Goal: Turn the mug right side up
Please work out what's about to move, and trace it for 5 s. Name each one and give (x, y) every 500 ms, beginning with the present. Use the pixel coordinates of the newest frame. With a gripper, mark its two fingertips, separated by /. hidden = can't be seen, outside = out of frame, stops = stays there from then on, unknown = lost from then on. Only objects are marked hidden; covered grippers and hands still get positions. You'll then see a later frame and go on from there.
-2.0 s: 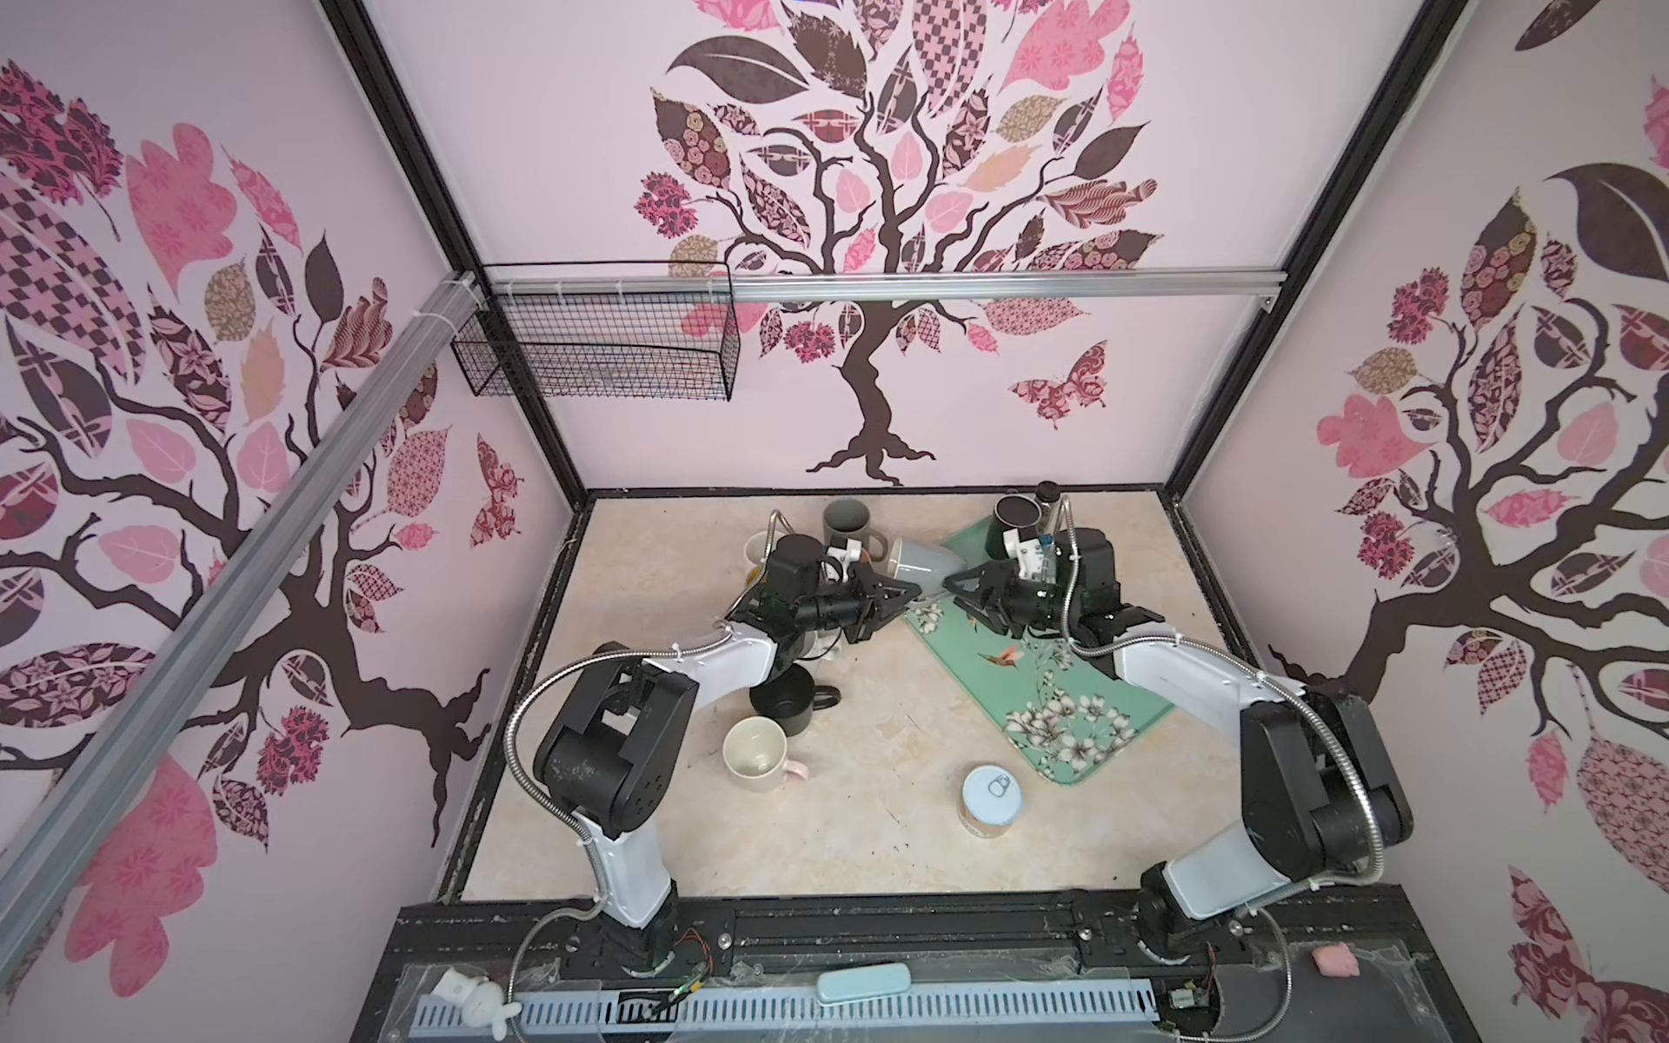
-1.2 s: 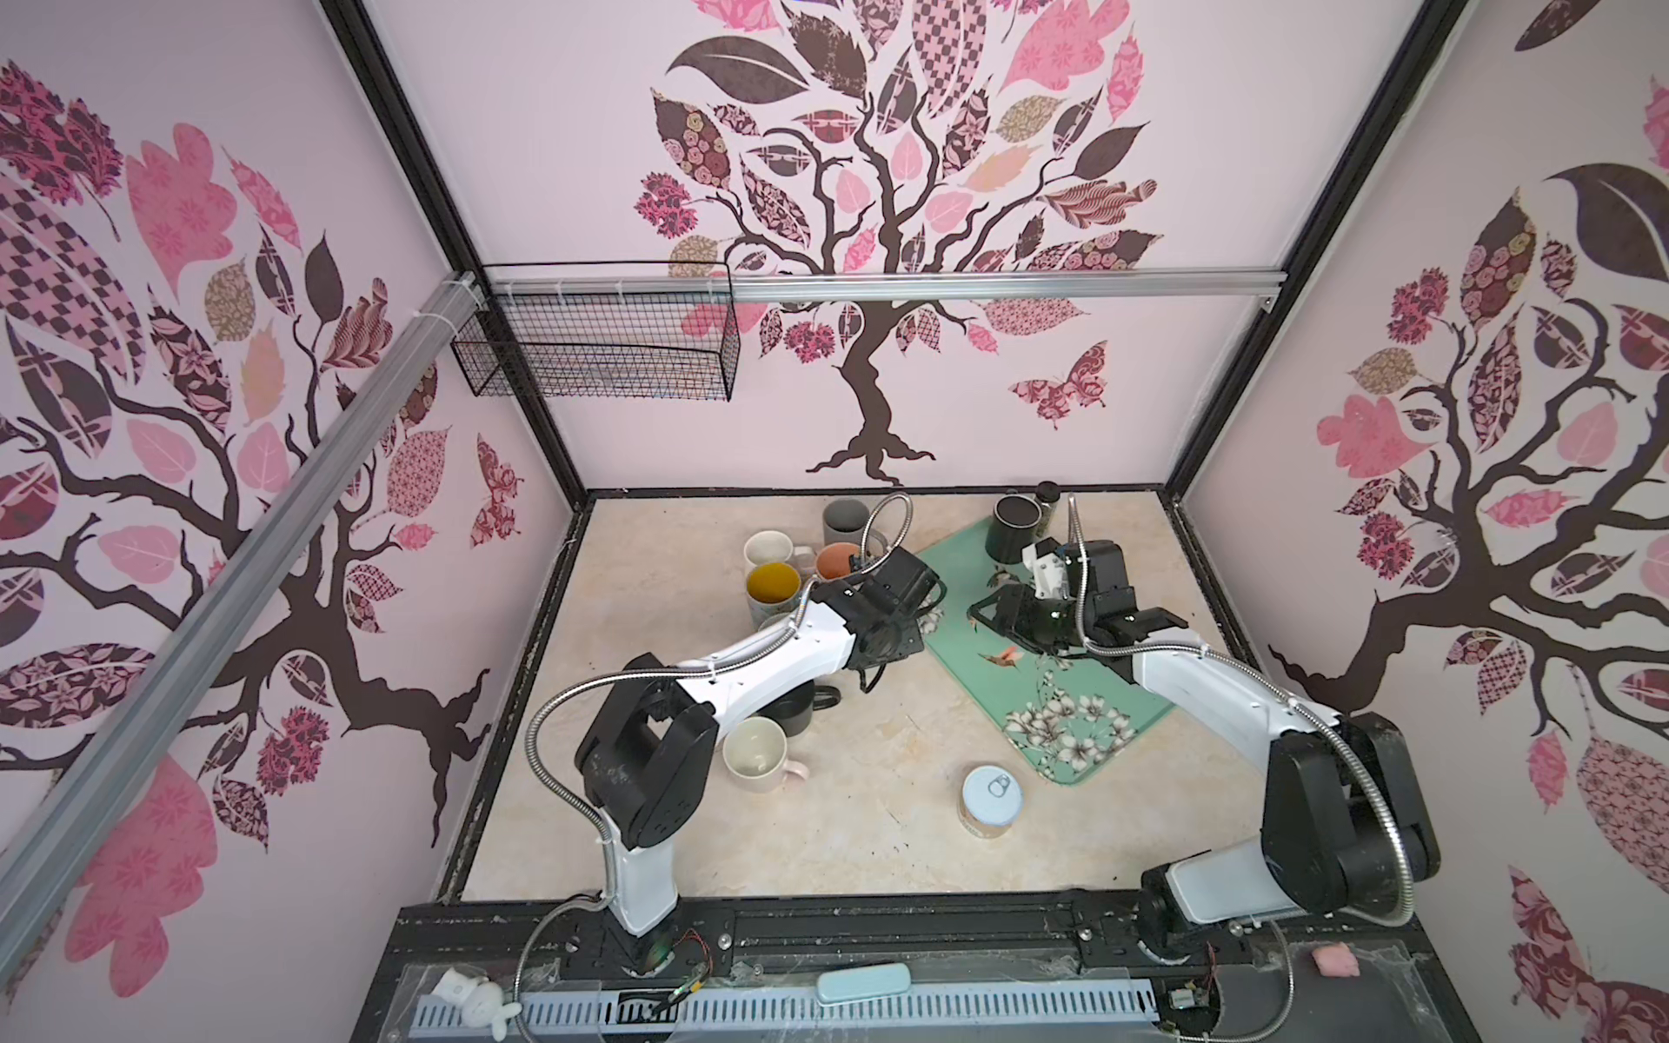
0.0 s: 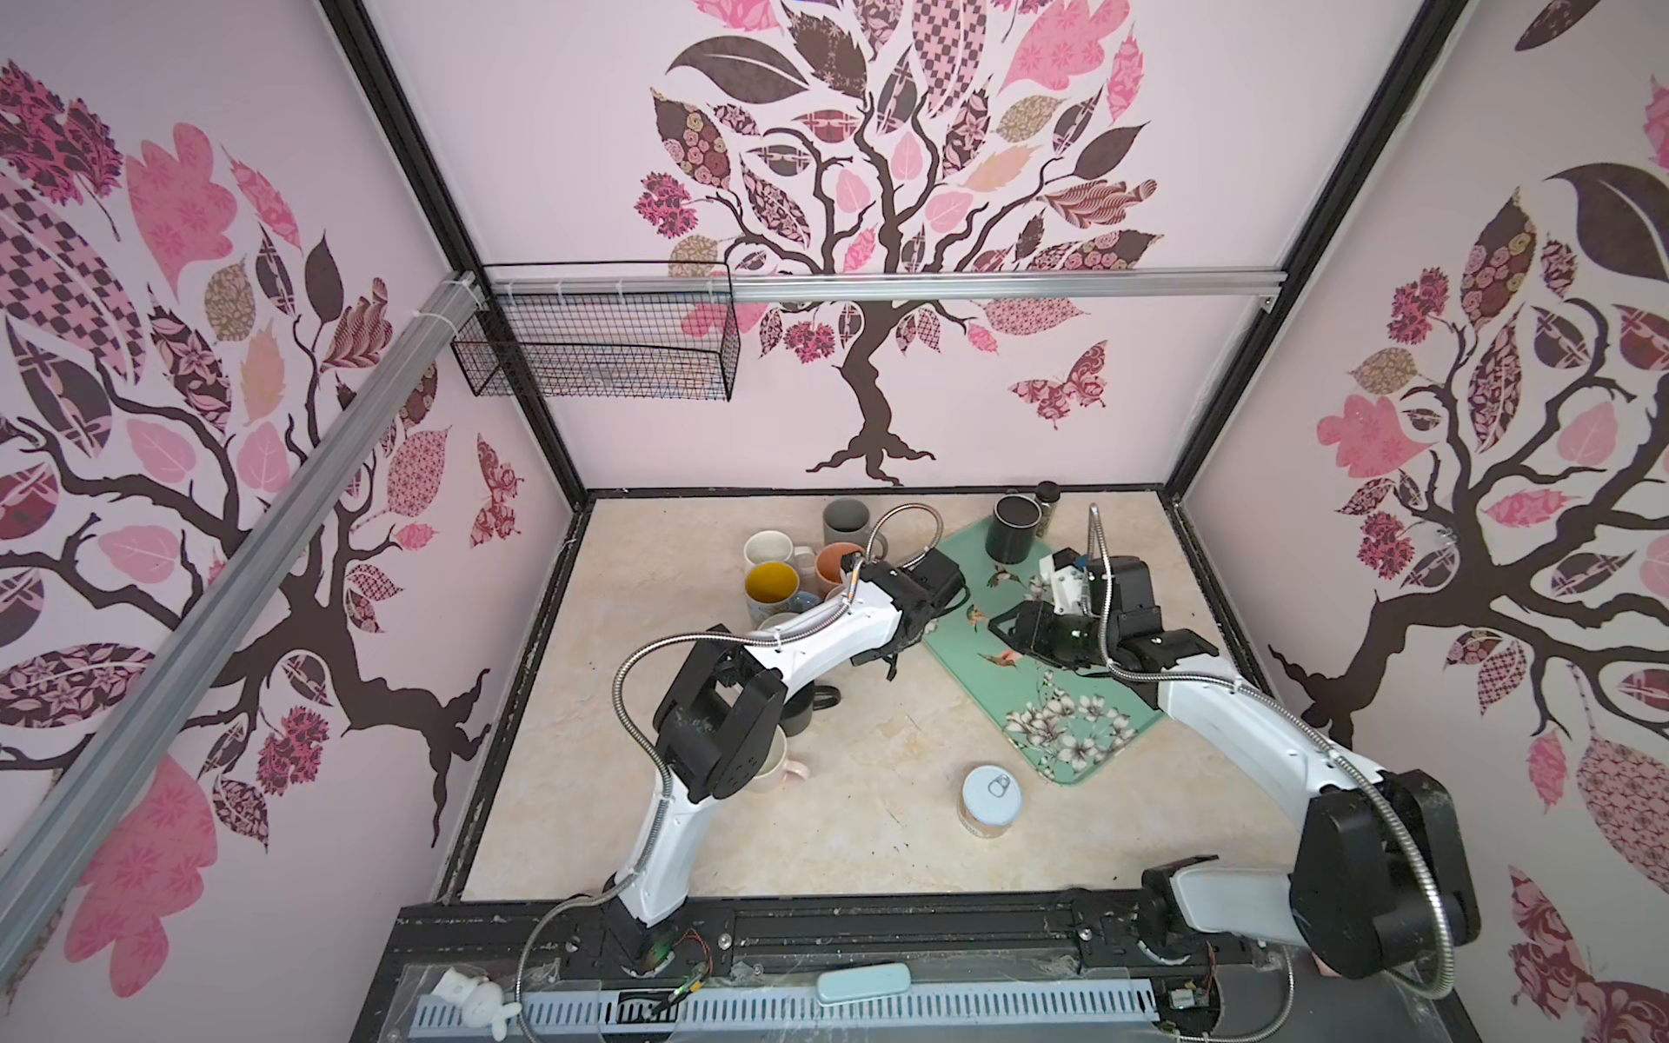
black mug: (1012, 529) (1012, 529) (1012, 529) (1012, 529) (1012, 529) (1010, 535) (1007, 569) (1019, 635) (1026, 671) (1017, 634) (1014, 632)
left gripper: (968, 592)/(955, 610) (970, 581)/(957, 600) (965, 574)/(952, 595) (939, 587)/(923, 608) (915, 598)/(896, 618) (903, 600)/(879, 622) (910, 604)/(889, 630) (987, 623)/(975, 657) (1053, 662)/(1038, 695) (1034, 638)/(1021, 669) (1010, 627)/(999, 657)
right gripper: (988, 621)/(1007, 641) (991, 623)/(1009, 644) (994, 623)/(1012, 644) (996, 538)/(1010, 560) (997, 471)/(1008, 494) (990, 483)/(1003, 503) (1001, 519)/(1015, 538) (1014, 562)/(1030, 583) (1022, 526)/(1040, 547) (1018, 564)/(1036, 583) (1034, 583)/(1047, 603)

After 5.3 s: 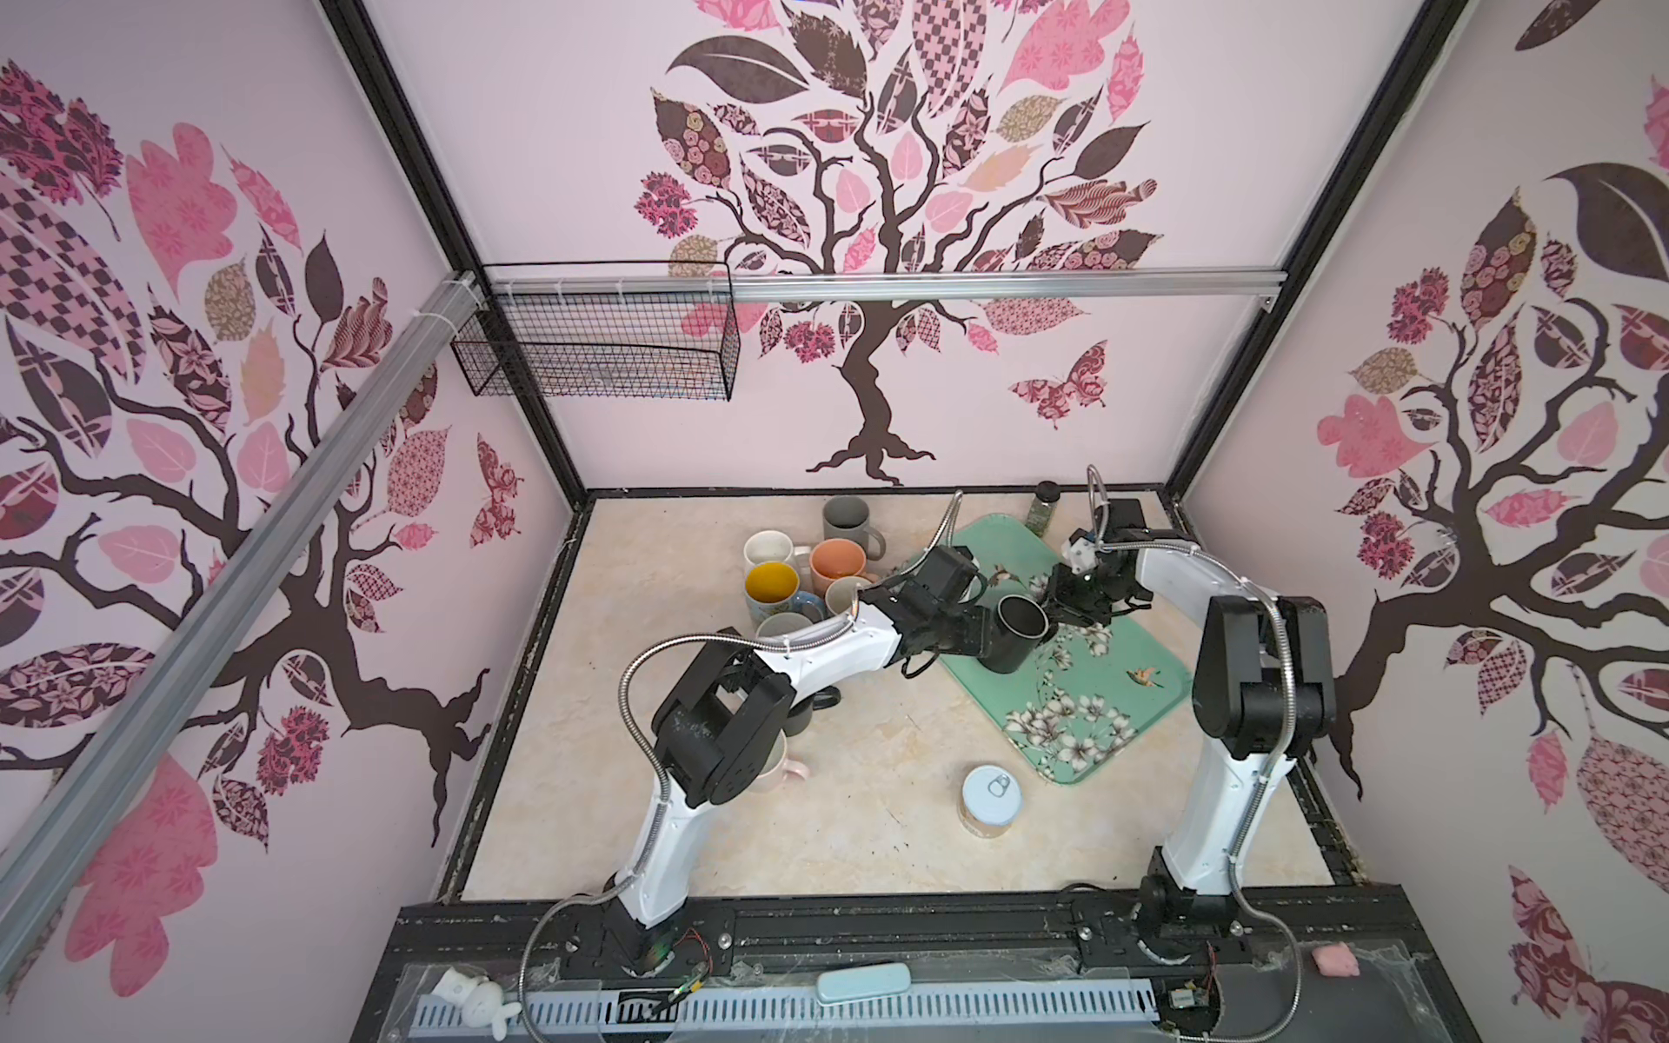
black mug: (1012, 631) (1003, 622) (1001, 621) (1001, 621) (1001, 621) (1001, 621) (980, 577) (944, 562) (926, 556) (925, 553) (925, 618)
left gripper: (996, 621)/(986, 649) (978, 611)/(972, 642) (935, 598)/(931, 629) (900, 594)/(897, 627) (889, 602)/(884, 636) (887, 605)/(884, 639) (865, 588)/(851, 619) (900, 588)/(885, 617) (914, 587)/(901, 614) (920, 585)/(909, 602) (913, 636)/(902, 657)
right gripper: (1043, 595)/(1053, 615) (1048, 604)/(1049, 622) (999, 614)/(997, 643) (969, 621)/(969, 649) (963, 613)/(968, 641) (975, 613)/(978, 641) (971, 595)/(971, 618) (953, 588)/(960, 609) (933, 583)/(945, 603) (928, 581)/(941, 600) (965, 617)/(962, 647)

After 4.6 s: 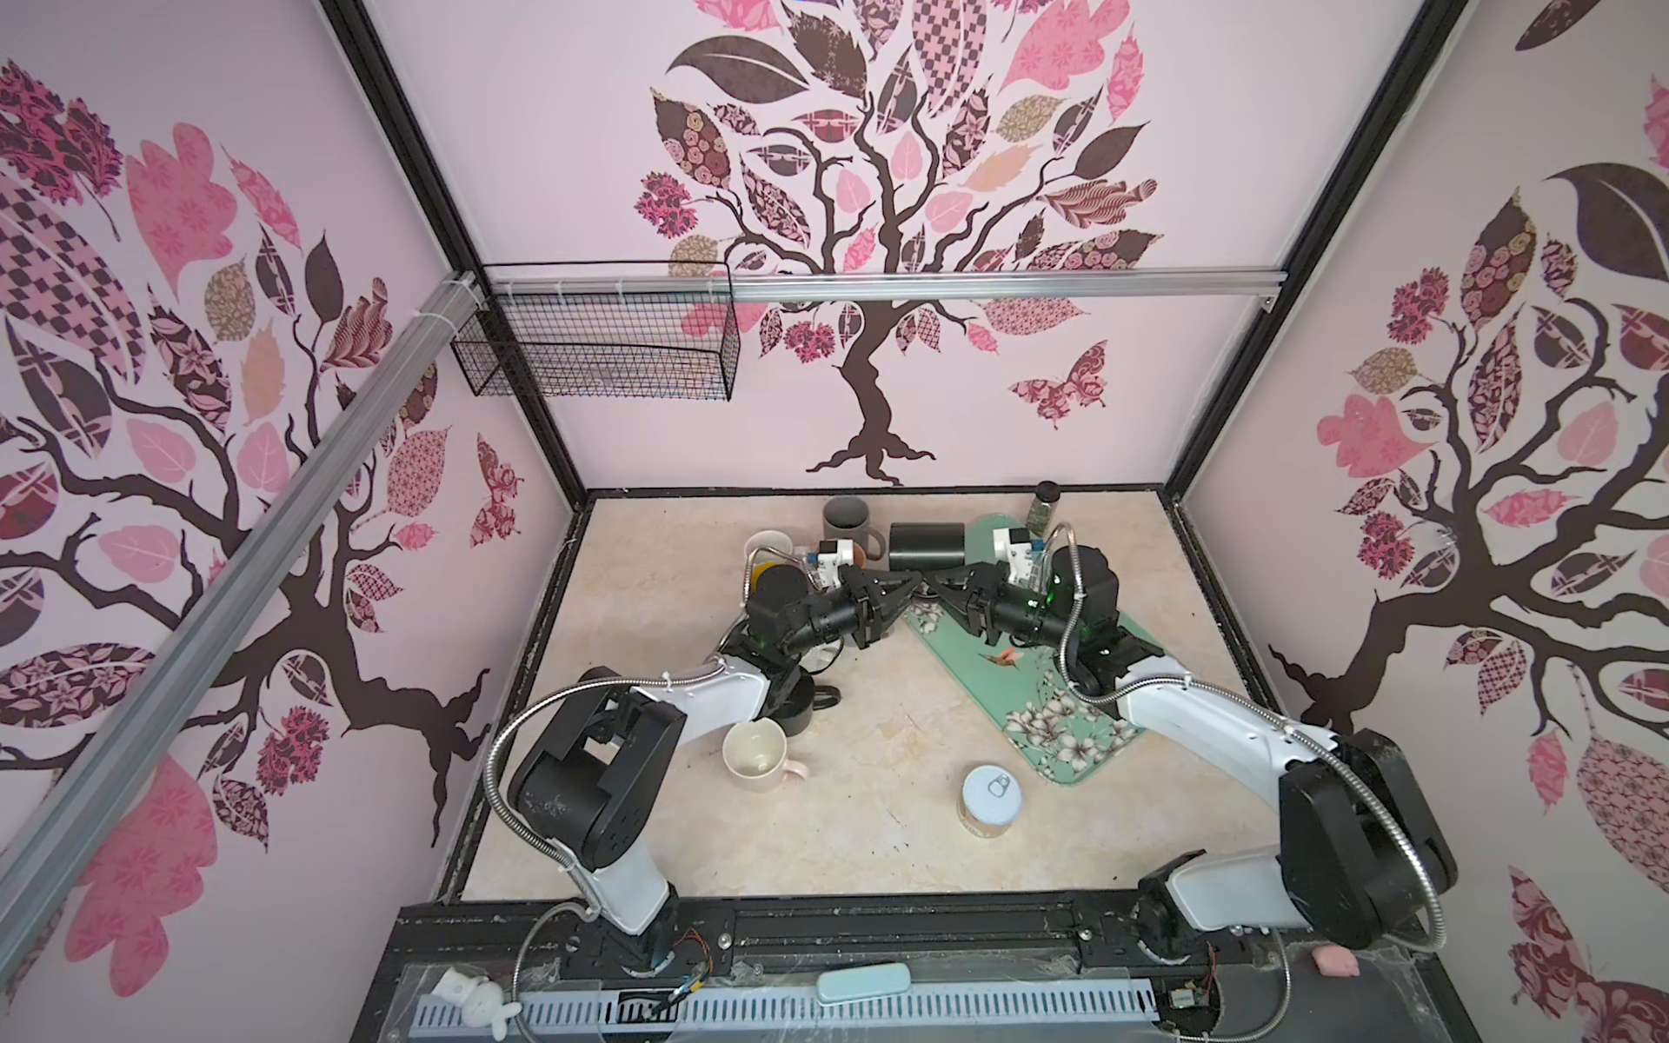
black mug: (926, 553) (931, 641) (937, 662) (941, 678) (942, 678) (923, 675) (887, 670) hidden hidden hidden (874, 660)
left gripper: (921, 584)/(910, 600) (921, 660)/(907, 681) (948, 670)/(935, 691) (970, 678)/(957, 699) (973, 678)/(960, 699) (955, 675)/(942, 696) (922, 675)/(907, 698) (924, 684)/(903, 711) (912, 678)/(893, 704) (883, 646)/(870, 678) (812, 583)/(811, 623)
right gripper: (928, 581)/(941, 600) (973, 623)/(970, 654) (986, 638)/(992, 668) (996, 649)/(1009, 678) (996, 651)/(1010, 680) (997, 656)/(1013, 684) (1000, 654)/(1014, 683) (1002, 647)/(1014, 676) (1003, 636)/(1012, 664) (1023, 615)/(1025, 649) (1054, 604)/(1049, 645)

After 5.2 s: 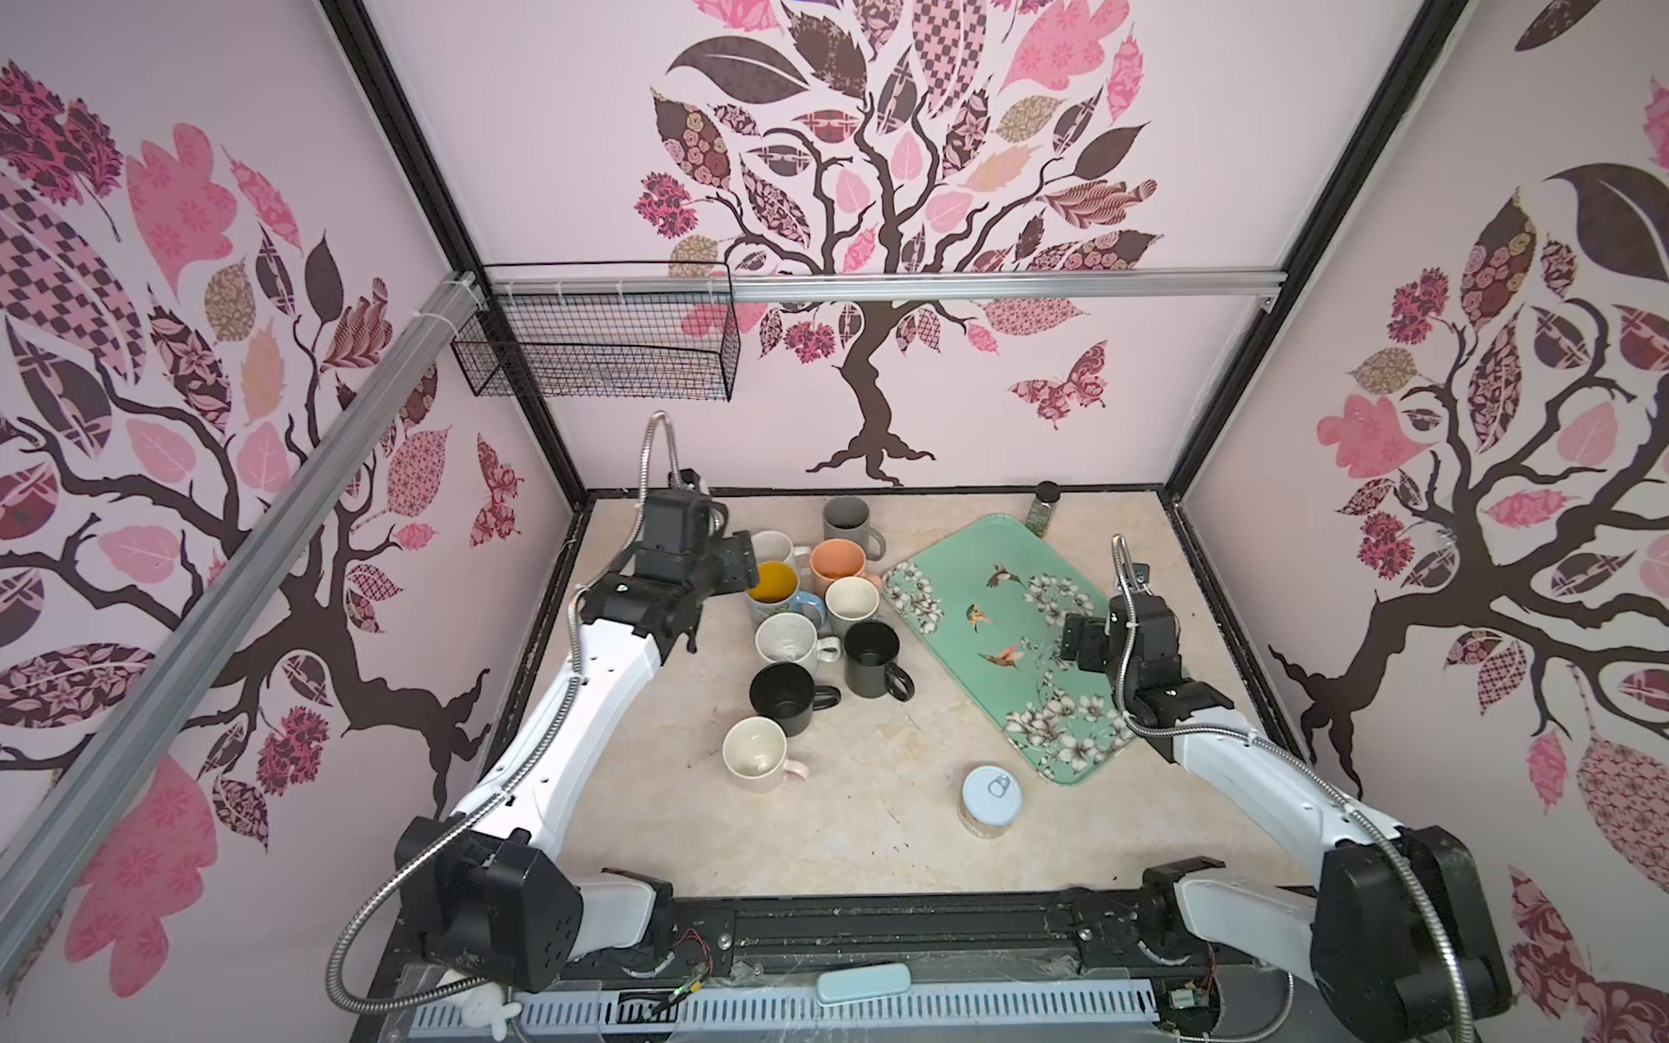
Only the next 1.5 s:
left gripper: (751, 542)/(756, 584) (681, 621)/(691, 662) (683, 616)/(695, 662) (696, 623)/(709, 668)

